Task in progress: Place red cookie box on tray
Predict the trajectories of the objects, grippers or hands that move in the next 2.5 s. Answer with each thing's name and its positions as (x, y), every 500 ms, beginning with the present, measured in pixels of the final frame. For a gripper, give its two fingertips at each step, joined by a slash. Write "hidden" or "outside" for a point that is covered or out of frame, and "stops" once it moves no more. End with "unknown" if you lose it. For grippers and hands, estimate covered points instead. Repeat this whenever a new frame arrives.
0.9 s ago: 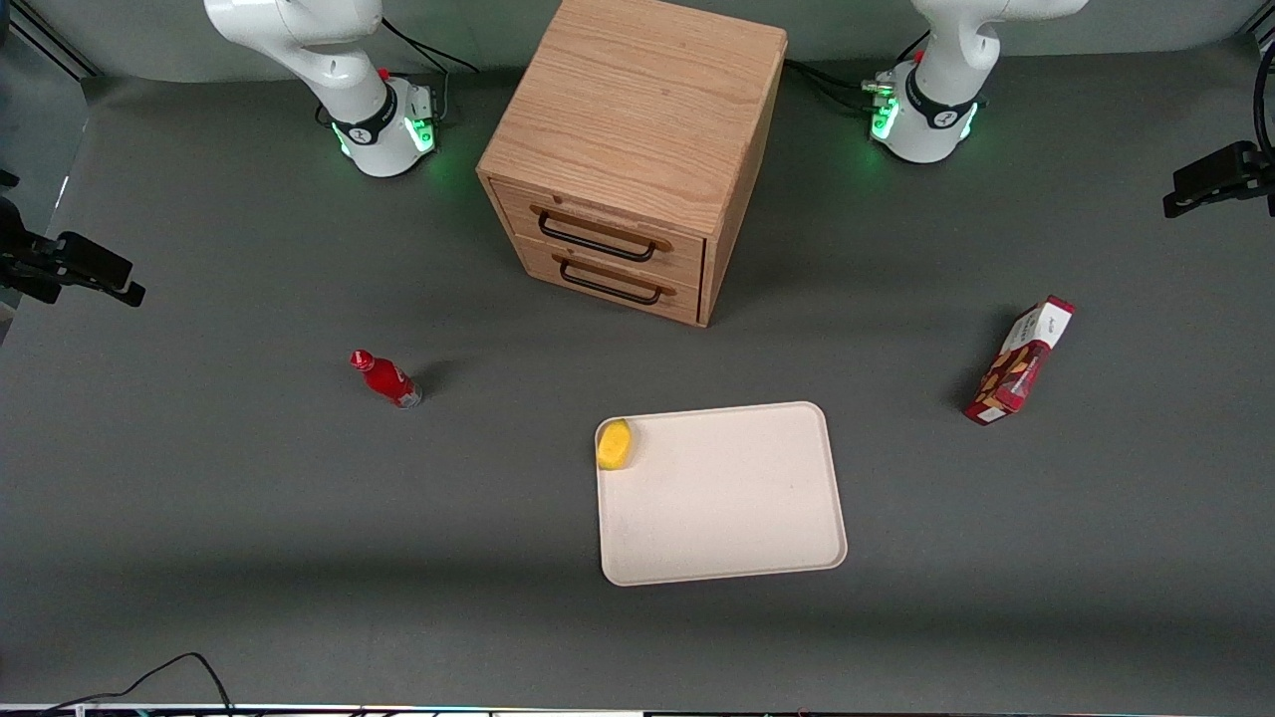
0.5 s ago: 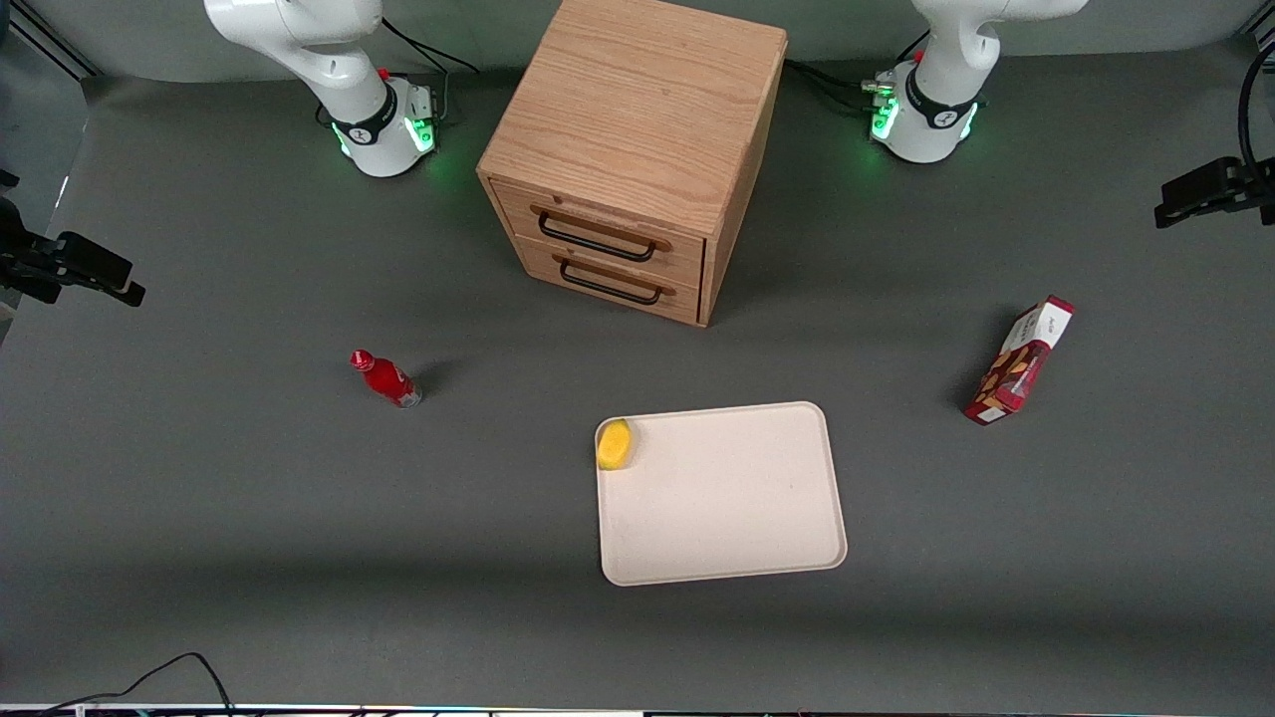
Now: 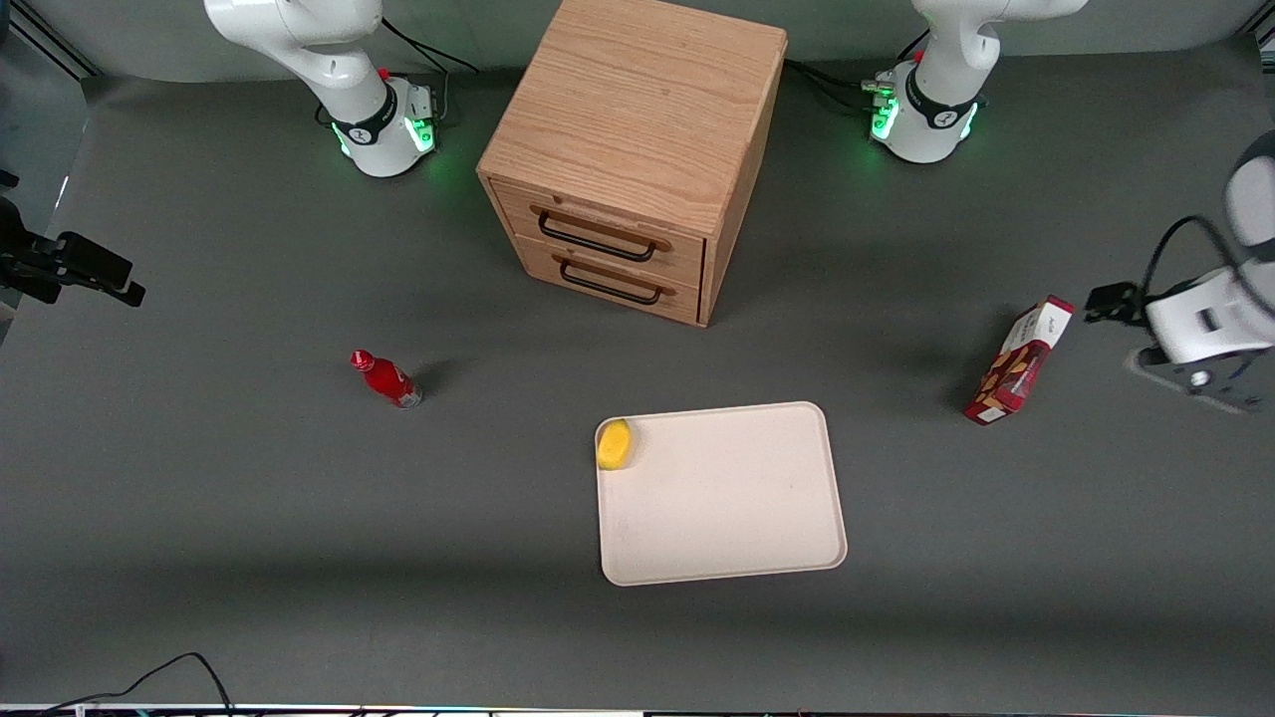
red cookie box: (1020, 361) (1020, 360) (1007, 345) (995, 330) (829, 433) (815, 463)
right gripper: (1086, 309)/(1108, 327) (1002, 338)/(1038, 356) (991, 327)/(1037, 338) (981, 315)/(1036, 320) (811, 427)/(852, 423) (795, 457)/(835, 455)

